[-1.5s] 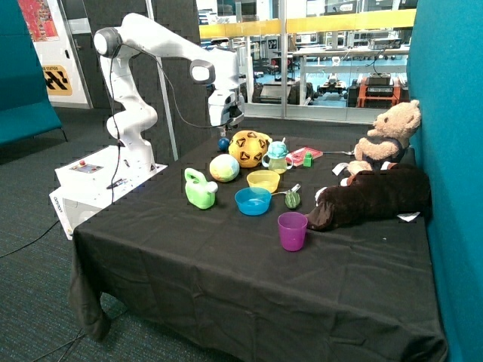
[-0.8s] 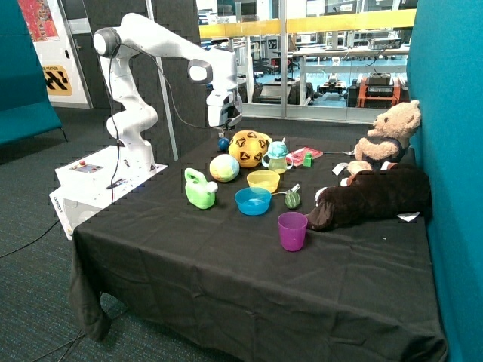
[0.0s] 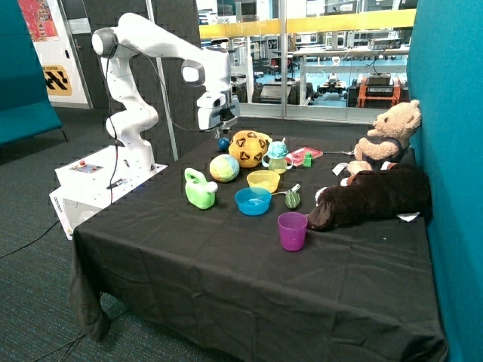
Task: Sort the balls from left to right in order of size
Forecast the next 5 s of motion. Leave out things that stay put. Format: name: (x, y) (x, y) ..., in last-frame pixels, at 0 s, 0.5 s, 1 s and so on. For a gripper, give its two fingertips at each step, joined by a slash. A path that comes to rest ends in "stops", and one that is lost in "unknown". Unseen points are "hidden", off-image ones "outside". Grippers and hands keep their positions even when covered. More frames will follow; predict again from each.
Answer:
gripper: (219, 138)/(226, 135) (213, 142)/(220, 139) (205, 145)/(215, 141) (198, 146)/(209, 142) (188, 150)/(201, 145) (182, 162)/(196, 156) (178, 167)/(192, 161) (185, 170)/(197, 164) (188, 171)/(200, 165) (190, 173)/(202, 167) (192, 177)/(204, 171)

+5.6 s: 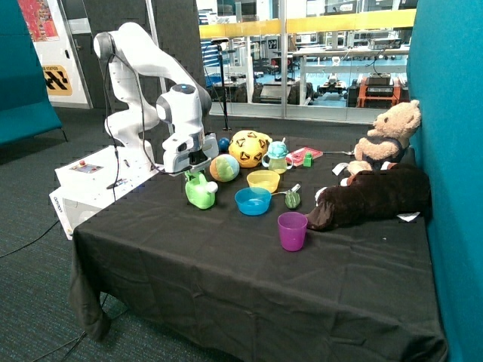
green toy watering can: (200, 189) (202, 189) (205, 185) (213, 176) (217, 174) (219, 175) (222, 178) (223, 183) (223, 189) (224, 197) (224, 202)
gripper: (192, 179)/(199, 175) (195, 178)/(198, 176) (197, 175)/(200, 173) (205, 166)/(208, 164) (209, 163)/(212, 162) (211, 164)/(214, 162) (214, 166)/(217, 164) (216, 166)/(219, 164) (215, 171)/(218, 169) (214, 183)/(218, 181) (215, 190)/(218, 188)

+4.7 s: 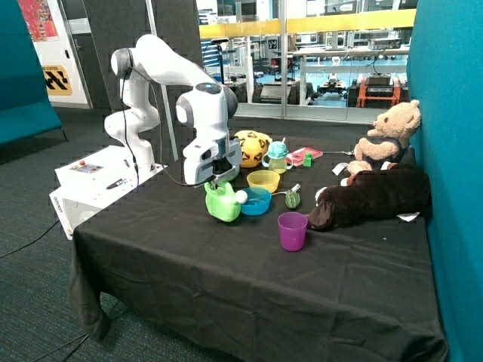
gripper: (215, 187)/(218, 186) (216, 190)/(219, 188) (215, 190)/(219, 188) (213, 191)/(219, 188) (213, 186)/(220, 181) (210, 177)/(224, 169) (218, 162)/(229, 154) (227, 149)/(234, 142) (234, 138)/(236, 132) (236, 130)/(236, 124) (237, 125)/(235, 120)

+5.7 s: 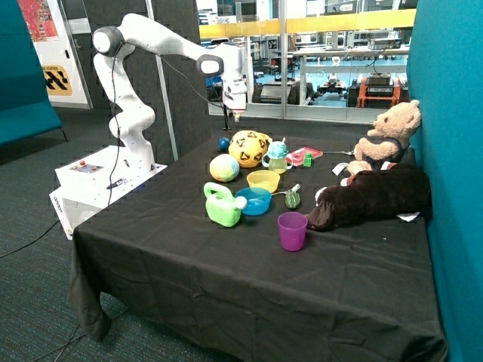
gripper: (237, 121)/(232, 117) (234, 120)/(229, 117) (233, 122)/(226, 119) (232, 125)/(223, 122) (230, 130)/(222, 127) (229, 134)/(220, 130) (227, 138)/(219, 134) (227, 140)/(219, 136) (226, 142)/(219, 138) stops

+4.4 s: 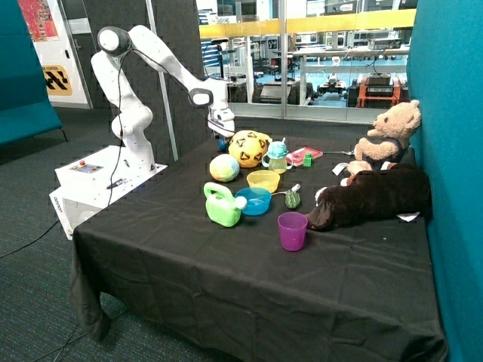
small dark blue ball: (223, 144) (223, 144) (223, 144) (223, 144) (223, 144) (224, 143) (227, 139) (230, 135) (235, 128) (240, 121) (245, 117)
gripper: (226, 143)/(219, 140) (226, 144)/(219, 140) (226, 145)/(220, 141) (226, 146)/(220, 142) (227, 146)/(221, 142) (226, 145)/(222, 142) (227, 143)/(224, 142) (232, 136)/(229, 134) (236, 127)/(233, 126) (242, 117)/(240, 116) (247, 118)/(246, 116)

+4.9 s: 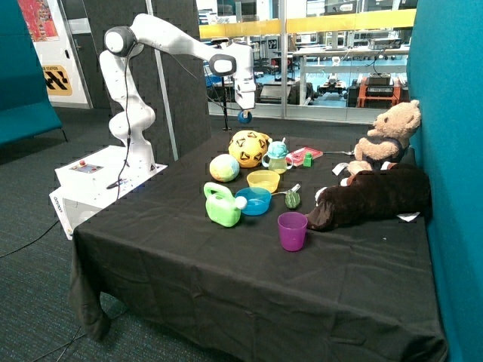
small dark blue ball: (244, 117) (247, 118) (247, 121) (236, 128) (226, 135) (217, 142) (215, 153) (216, 163) (214, 171) (215, 179) (216, 184)
gripper: (246, 117)/(245, 116) (249, 118)/(250, 116) (246, 120)/(248, 119) (233, 128)/(237, 126) (222, 134)/(227, 132) (213, 142)/(219, 140) (210, 152)/(215, 150) (211, 162)/(217, 160) (211, 170)/(216, 168) (211, 178)/(216, 176) (212, 183)/(217, 181)

